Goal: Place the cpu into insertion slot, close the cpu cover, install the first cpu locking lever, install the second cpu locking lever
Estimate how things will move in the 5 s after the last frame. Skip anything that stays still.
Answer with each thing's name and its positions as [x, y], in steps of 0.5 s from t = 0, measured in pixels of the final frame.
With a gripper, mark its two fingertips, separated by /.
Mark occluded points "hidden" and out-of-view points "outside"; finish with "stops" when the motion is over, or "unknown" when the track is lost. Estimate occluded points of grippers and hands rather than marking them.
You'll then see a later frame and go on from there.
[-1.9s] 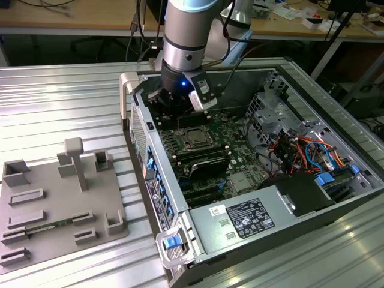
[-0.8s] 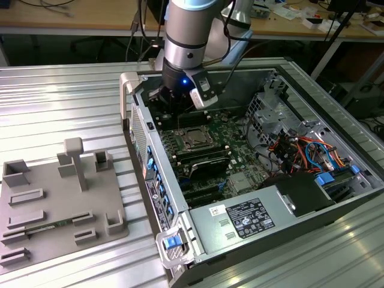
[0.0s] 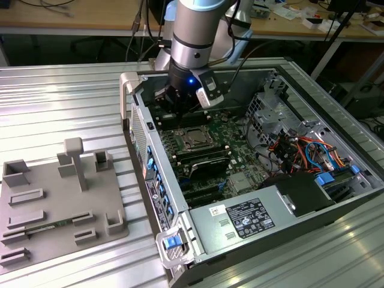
metal cpu locking lever: [182, 119] [186, 120] [189, 121] stops
gripper: [180, 120]/[180, 120] [183, 119]/[183, 119] [184, 119]/[184, 119] [185, 119]/[185, 119] [185, 119]/[184, 119] [188, 119]/[187, 119] stops

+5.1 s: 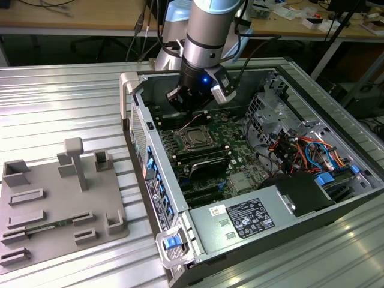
gripper: [188, 117]/[188, 117] [189, 117]/[189, 117] [190, 116]/[190, 116] [191, 116]/[191, 116] [192, 116]/[192, 116] [194, 116]/[194, 116] [195, 117]/[195, 117] [198, 118]/[198, 118] stops

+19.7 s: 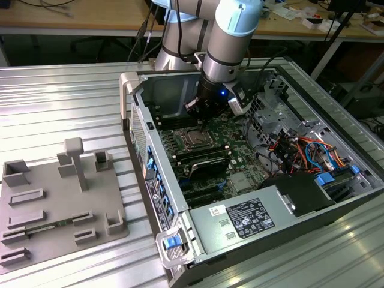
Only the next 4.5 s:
gripper: [203, 125]/[203, 125] [204, 125]/[203, 125] [204, 125]/[204, 125] [206, 124]/[205, 124] [208, 127]/[208, 127] [212, 128]/[212, 128] [216, 127]/[215, 127] [217, 129]/[217, 129] [217, 131]/[217, 131] [218, 135]/[218, 135]

